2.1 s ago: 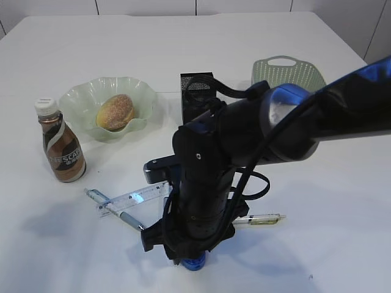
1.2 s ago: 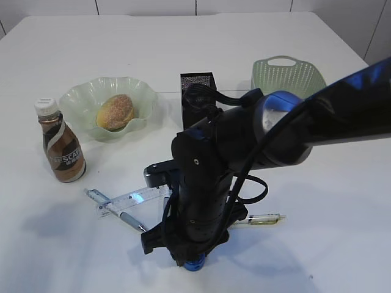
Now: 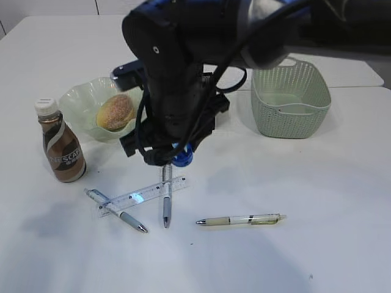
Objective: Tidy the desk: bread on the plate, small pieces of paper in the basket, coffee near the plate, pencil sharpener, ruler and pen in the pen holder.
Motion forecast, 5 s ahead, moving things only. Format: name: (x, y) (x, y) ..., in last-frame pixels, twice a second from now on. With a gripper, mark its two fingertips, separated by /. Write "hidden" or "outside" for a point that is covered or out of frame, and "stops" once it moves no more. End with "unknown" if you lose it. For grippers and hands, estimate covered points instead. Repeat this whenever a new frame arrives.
blue pencil sharpener: (181, 155) (182, 110) (218, 85) (232, 60) (218, 40) hidden hidden hidden hidden hidden hidden
robot's right gripper: (169, 160)/(188, 150) (168, 112)/(188, 104) (211, 81)/(231, 75) (228, 65)/(247, 60) (204, 34)/(222, 28) (196, 57)/(212, 51) (198, 62)/(213, 56) (192, 70)/(206, 65) (194, 72)/(208, 65) stops

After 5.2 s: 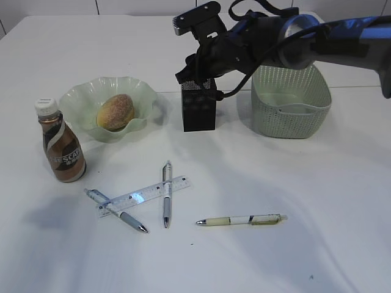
robot's right gripper: (195, 72)/(210, 64) (194, 72)/(211, 63) (198, 77)/(216, 67) (211, 62)/(232, 56) (229, 53)/(253, 45) (251, 24)/(279, 15) (262, 15)/(292, 7) (312, 54)/(344, 43) (371, 109)/outside outside outside

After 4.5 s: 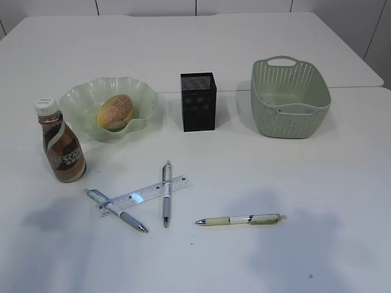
robot's left gripper: outside outside outside outside (7, 172)/(25, 176) (8, 174)/(25, 178) (20, 178)/(36, 186) (53, 132)/(68, 142) (89, 134)/(103, 147) (99, 138)/(112, 152) (116, 147)/(128, 162)

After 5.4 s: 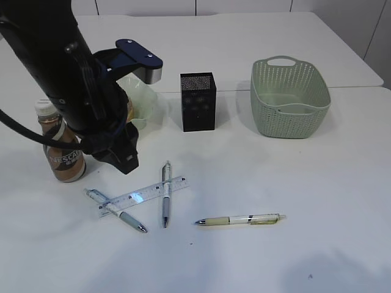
robot's left gripper: (116, 150)/(128, 164) (121, 158)/(133, 173) (144, 161)/(155, 177) (165, 149)/(176, 164) (172, 161)/(183, 179) (176, 169)/(186, 187) (177, 168)/(187, 185) (183, 165)/(193, 182) (184, 162)/(194, 179) (182, 170)/(191, 187) (181, 166)/(190, 182)

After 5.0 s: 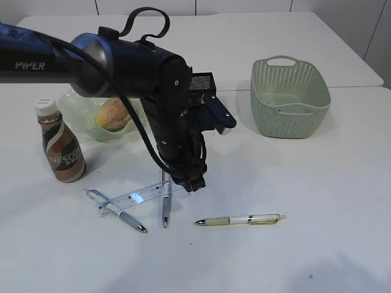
clear plastic ruler: (144, 196) (144, 196) (144, 196) (144, 196) (144, 196) (144, 196) (144, 196) (143, 195) (141, 196) (145, 192) (147, 189)
robot's left gripper: (182, 166)/(191, 182) (179, 172)/(188, 187) (182, 170)/(191, 186) (181, 170)/(190, 186) (186, 165)/(194, 181) (181, 174)/(189, 189) (180, 175)/(187, 191) (181, 175)/(187, 189) (179, 178)/(185, 189) (182, 174)/(187, 185) (184, 172)/(189, 182)

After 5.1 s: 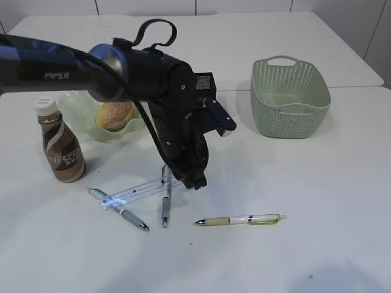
clear plastic ruler: (148, 189) (167, 163) (186, 137) (202, 125) (214, 101) (223, 58) (221, 39) (208, 51) (199, 65) (196, 76) (196, 83)
robot's left gripper: (185, 170)/(191, 180) (197, 139)/(204, 149) (221, 101)/(231, 109) (234, 81)/(246, 87) (239, 54)/(252, 59) outside outside outside (204, 2)/(218, 4) (203, 19)/(216, 21) (204, 24)/(217, 26)

